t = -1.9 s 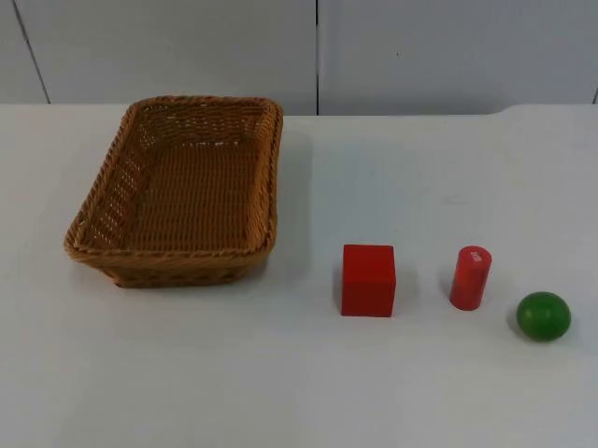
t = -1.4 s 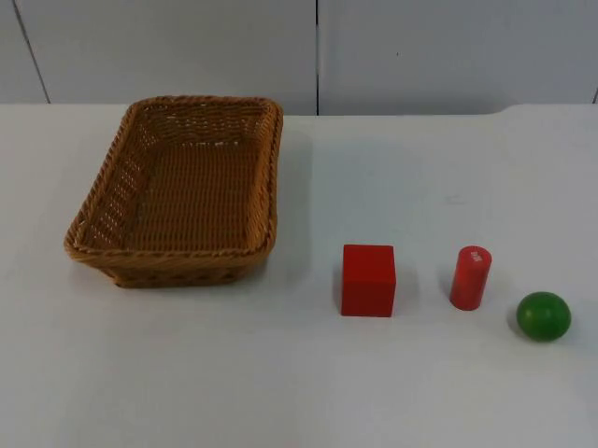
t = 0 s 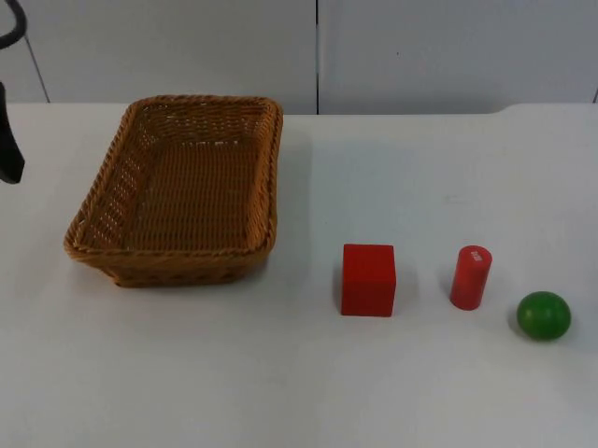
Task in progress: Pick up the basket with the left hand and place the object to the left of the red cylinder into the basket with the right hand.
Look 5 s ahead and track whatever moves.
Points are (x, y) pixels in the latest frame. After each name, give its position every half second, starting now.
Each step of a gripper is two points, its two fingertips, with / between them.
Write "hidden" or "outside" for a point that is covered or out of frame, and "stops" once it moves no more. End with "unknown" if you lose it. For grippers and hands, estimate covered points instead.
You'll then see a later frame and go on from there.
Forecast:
brown wicker basket: (179, 191) (179, 191) (179, 191) (173, 185) (156, 169) (140, 153) (119, 240) (99, 320) (90, 275) stops
left gripper: (15, 180)/(0, 173) (68, 196)/(31, 188) (121, 212)/(61, 203) (135, 213)/(70, 205) (91, 192)/(46, 188) (47, 171)/(23, 171) (21, 227)/(9, 227) (5, 287)/(0, 287) outside outside outside

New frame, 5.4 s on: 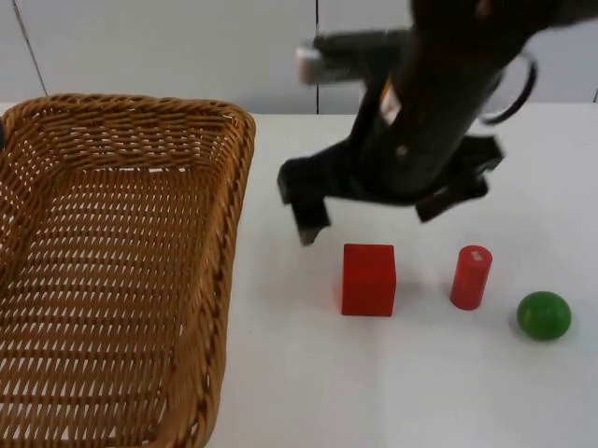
brown wicker basket: (92, 277) (92, 277) (92, 277) (93, 282) (95, 288) (96, 294) (100, 291) (100, 292) (100, 292) (104, 282) (157, 256)
red cube: (368, 280) (369, 275) (371, 271) (308, 230) (229, 180) (149, 131) (153, 216) (152, 216) (153, 215) (155, 205) (210, 189)
left gripper: outside outside outside outside outside outside (0, 324)/(0, 324) (0, 325)/(0, 325) (0, 324)/(0, 324) (5, 320)/(0, 320) (74, 297)/(59, 296)
right gripper: (306, 242)/(421, 218) (326, 263)/(408, 243) (345, 284)/(394, 267) (286, 253)/(332, 232) (207, 208)/(258, 182) (129, 163)/(184, 132) (112, 243)/(199, 193) (134, 35)/(220, 0) outside outside outside

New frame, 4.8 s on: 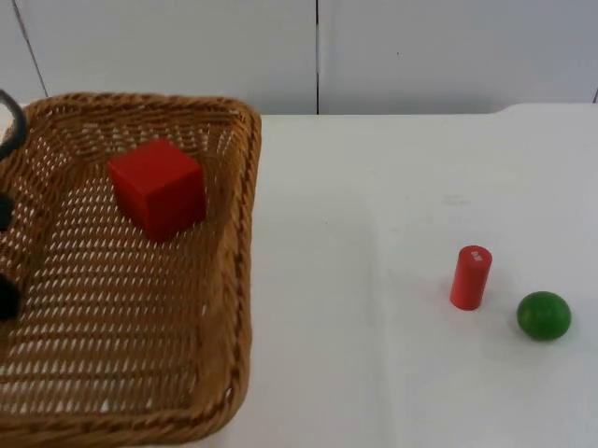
brown wicker basket: (110, 268) (227, 238) (250, 247) stops
red cube: (158, 189) (287, 189) (303, 203) stops
left gripper: (13, 315)/(0, 315) (165, 272)/(148, 269) (205, 272)/(155, 274) (183, 219)/(98, 226) outside outside outside outside outside outside outside

